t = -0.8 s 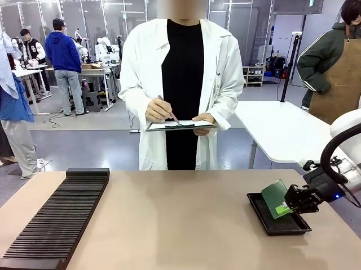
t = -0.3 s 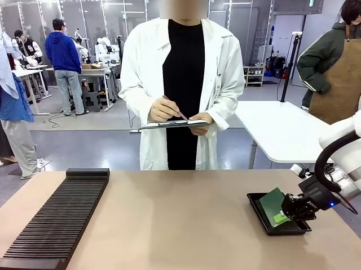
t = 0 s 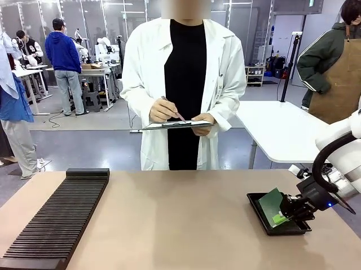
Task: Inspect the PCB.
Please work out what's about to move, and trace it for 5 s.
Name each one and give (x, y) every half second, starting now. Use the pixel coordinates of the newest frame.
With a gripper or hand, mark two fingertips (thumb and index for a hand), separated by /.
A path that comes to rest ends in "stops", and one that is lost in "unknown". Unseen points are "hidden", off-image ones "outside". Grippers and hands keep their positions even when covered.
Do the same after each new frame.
green circuit board: (274, 208) (276, 212) (279, 211) (279, 217) stops
hand on the left: (175, 109)/(177, 116) (165, 107)/(165, 116) (168, 108)/(168, 116) (166, 103)/(167, 109) (166, 102)/(168, 107) (184, 116)/(175, 119) (181, 121)/(174, 125) (159, 120)/(154, 127) (156, 121)/(152, 130) (159, 122)/(154, 131) (165, 123)/(158, 131)
hand on the right: (192, 119)/(192, 128) (196, 120)/(196, 129) (193, 120)/(193, 129) (190, 120)/(190, 129) (194, 121)/(194, 129) (200, 119)/(197, 125) (198, 120)/(199, 129) (194, 121)/(196, 133) (191, 120)/(193, 131) (195, 121)/(197, 132) (204, 124)/(206, 133)
robot's right gripper: (276, 222)/(275, 221) (285, 224)/(271, 214) (289, 213)/(271, 204) (293, 198)/(273, 191) (295, 194)/(274, 186) (295, 194)/(275, 186) (295, 194)/(275, 186) (303, 178)/(285, 165) (359, 178)/(352, 149) outside outside

